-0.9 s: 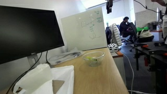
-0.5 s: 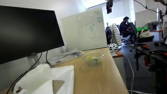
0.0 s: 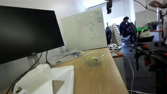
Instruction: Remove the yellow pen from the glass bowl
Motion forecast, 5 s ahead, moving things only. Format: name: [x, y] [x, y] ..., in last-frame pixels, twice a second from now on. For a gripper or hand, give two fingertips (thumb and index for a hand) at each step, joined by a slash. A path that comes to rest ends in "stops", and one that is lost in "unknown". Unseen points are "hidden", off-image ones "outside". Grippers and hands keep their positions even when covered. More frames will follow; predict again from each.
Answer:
yellow pen: [92, 59] [92, 59] [92, 59] [92, 59] [92, 59] [92, 59] [92, 59] [92, 59] [91, 58] [90, 54] [89, 48]
human hand: [153, 2]/[150, 5] [152, 6]/[148, 9] [154, 7]/[150, 10] [155, 2]/[152, 4] [156, 1]/[153, 4] [157, 3]/[153, 8] [157, 5]/[153, 10] [157, 7]/[152, 11] [156, 6]/[152, 10] [156, 1]/[152, 5] outside
gripper: [108, 14]/[110, 13] [107, 24]/[105, 25] [104, 32]/[97, 33] [102, 36]/[92, 38] [102, 36]/[92, 38] [103, 42]/[92, 44] [99, 51]/[89, 52] [98, 56]/[89, 57] [94, 60]/[92, 60] [92, 57]/[90, 57] [89, 49]/[87, 50]

